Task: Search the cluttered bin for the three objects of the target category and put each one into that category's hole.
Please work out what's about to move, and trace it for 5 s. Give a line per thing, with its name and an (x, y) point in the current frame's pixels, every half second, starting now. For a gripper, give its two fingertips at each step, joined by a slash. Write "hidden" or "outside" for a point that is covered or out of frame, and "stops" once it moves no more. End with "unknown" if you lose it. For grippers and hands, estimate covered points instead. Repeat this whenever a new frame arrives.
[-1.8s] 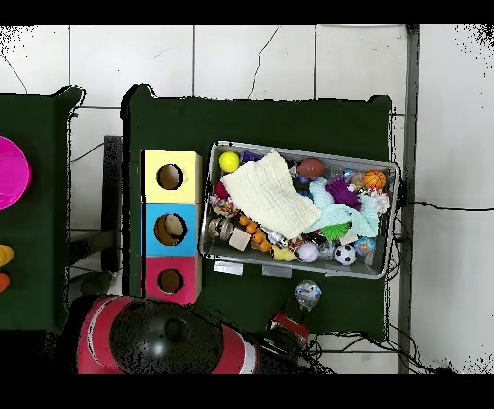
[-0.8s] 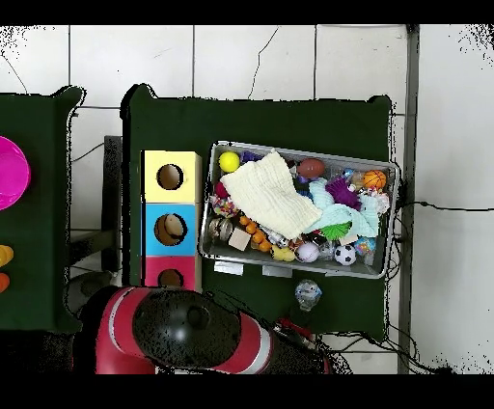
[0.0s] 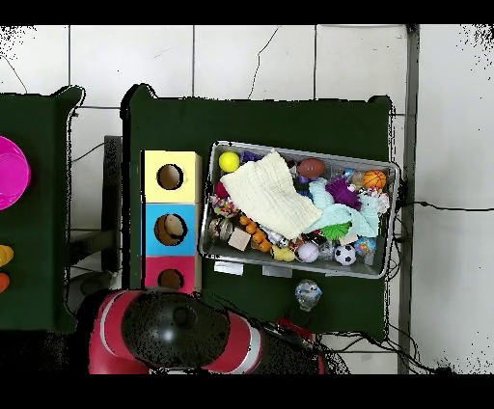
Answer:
clear faceted crystal knob: (308, 295) (308, 295) (309, 293) (311, 292) (312, 292) (312, 292) (311, 291) (305, 289) (297, 287) (293, 288) (293, 288)
robot gripper: (299, 312)/(308, 316) (302, 310)/(310, 314) (303, 306)/(312, 310) (304, 305)/(313, 309) (305, 304)/(313, 308) (305, 304)/(313, 308) (305, 304)/(313, 307) (300, 301)/(308, 305) (294, 302)/(303, 306) (292, 306)/(300, 310) (290, 306)/(299, 311)

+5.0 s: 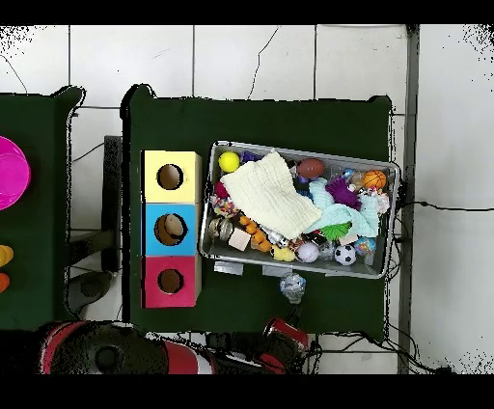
clear faceted crystal knob: (293, 288) (293, 288) (293, 288) (292, 288) (293, 289) (294, 291) (294, 294) (296, 302) (298, 306) stops
robot gripper: (290, 306)/(299, 311) (287, 290)/(296, 293) (287, 281)/(297, 283) (283, 278)/(300, 281) (280, 279)/(303, 285) (280, 284)/(305, 291) (281, 287)/(306, 295) (283, 292)/(307, 302) (283, 296)/(306, 307) stops

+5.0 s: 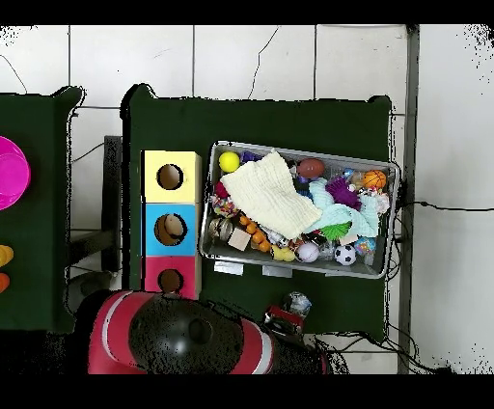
robot gripper: (283, 297)/(306, 308) (278, 301)/(301, 310) (275, 300)/(299, 310) (273, 300)/(297, 310) (272, 301)/(296, 310) (272, 301)/(296, 310) (274, 300)/(298, 310) (277, 301)/(301, 311) (278, 303)/(302, 313) stops

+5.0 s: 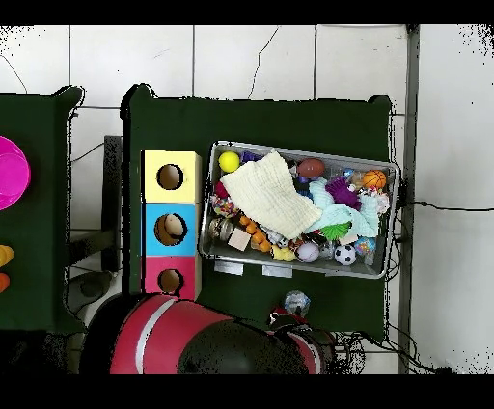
robot gripper: (279, 305)/(303, 315) (279, 305)/(303, 315) (279, 304)/(303, 314) (278, 303)/(302, 313) (275, 300)/(299, 310) (272, 298)/(296, 309) (268, 296)/(292, 306) (262, 296)/(287, 305) (260, 296)/(284, 305) (263, 297)/(287, 306) (269, 301)/(294, 310)

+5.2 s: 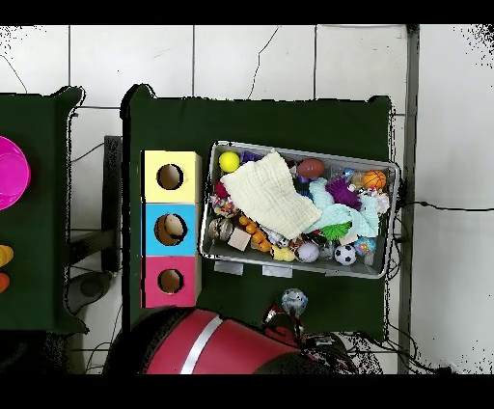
robot gripper: (272, 302)/(296, 312) (278, 306)/(301, 316) (281, 309)/(304, 318) (282, 309)/(305, 318) (281, 306)/(304, 315) (283, 305)/(303, 313) (289, 306)/(302, 312) stops

